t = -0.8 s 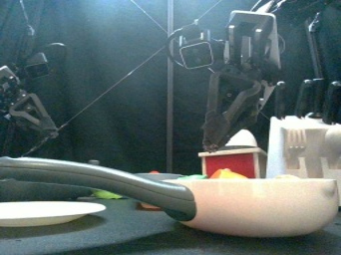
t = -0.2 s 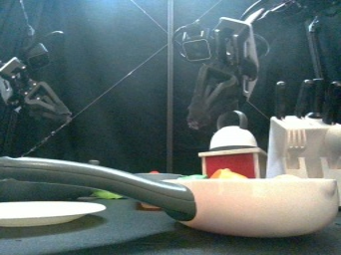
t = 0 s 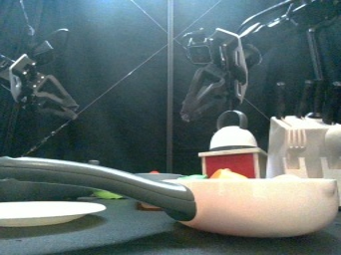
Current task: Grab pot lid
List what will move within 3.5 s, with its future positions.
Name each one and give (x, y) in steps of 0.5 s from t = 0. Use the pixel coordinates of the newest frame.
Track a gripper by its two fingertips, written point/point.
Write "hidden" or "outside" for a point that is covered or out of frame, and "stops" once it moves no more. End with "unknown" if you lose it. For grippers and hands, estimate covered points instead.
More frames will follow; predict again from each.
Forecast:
left gripper: (74, 118)/(78, 108) (85, 138)/(93, 129) (96, 166)/(103, 159) (93, 165)/(100, 159) (91, 165)/(98, 160) (93, 167)/(97, 163) (94, 168)/(98, 164) (95, 168)/(99, 165)
right gripper: (182, 118)/(187, 120) (182, 104)/(185, 108) (205, 86)/(208, 89) (208, 82)/(212, 85) (211, 79)/(214, 83) stops

